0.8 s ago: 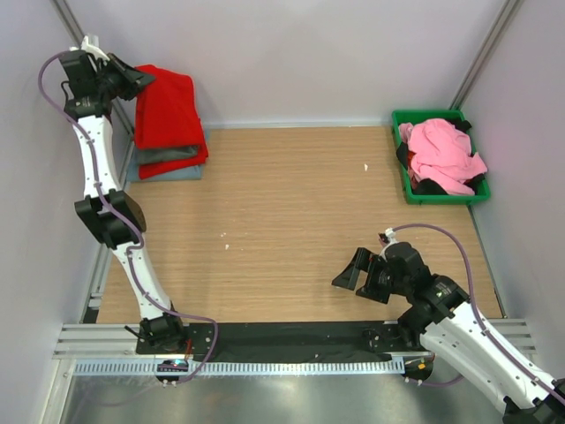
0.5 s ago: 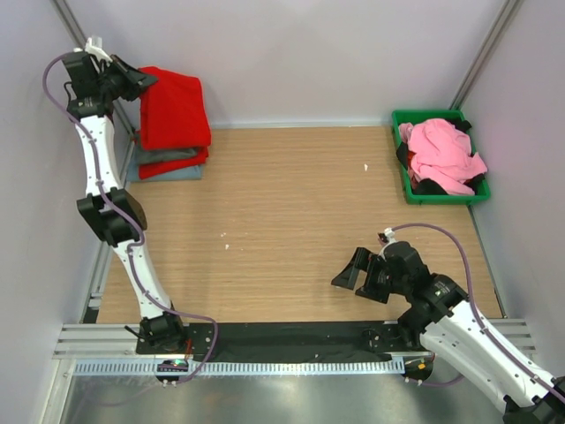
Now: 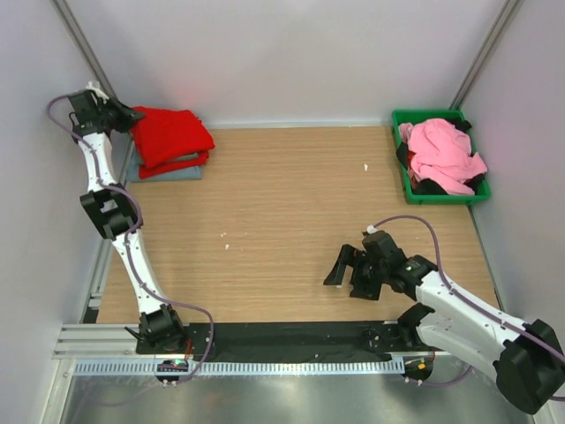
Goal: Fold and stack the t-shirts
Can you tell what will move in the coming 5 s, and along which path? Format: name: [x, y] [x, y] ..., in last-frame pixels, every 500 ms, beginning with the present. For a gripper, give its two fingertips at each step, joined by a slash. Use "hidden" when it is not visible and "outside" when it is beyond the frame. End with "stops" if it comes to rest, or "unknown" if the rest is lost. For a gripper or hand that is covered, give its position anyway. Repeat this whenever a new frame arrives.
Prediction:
robot's left gripper: [145, 114]/[145, 114] [132, 124]/[150, 108] [142, 111]/[170, 99] [160, 169]/[175, 150] [151, 161]/[161, 139] [151, 167]/[159, 147] [155, 165]/[157, 158] [147, 149]/[147, 149] [138, 174]/[150, 159] [132, 178]/[148, 157] [169, 212]/[194, 199]
robot's right gripper: [325, 282]/[350, 293] [319, 280]/[343, 291] [321, 273]/[344, 282] [323, 274]/[347, 282] [330, 280]/[354, 288] [332, 289]/[357, 298] [330, 288]/[355, 297] [330, 288]/[355, 297] [330, 288]/[355, 297] [324, 266]/[350, 273] [326, 232]/[355, 237]

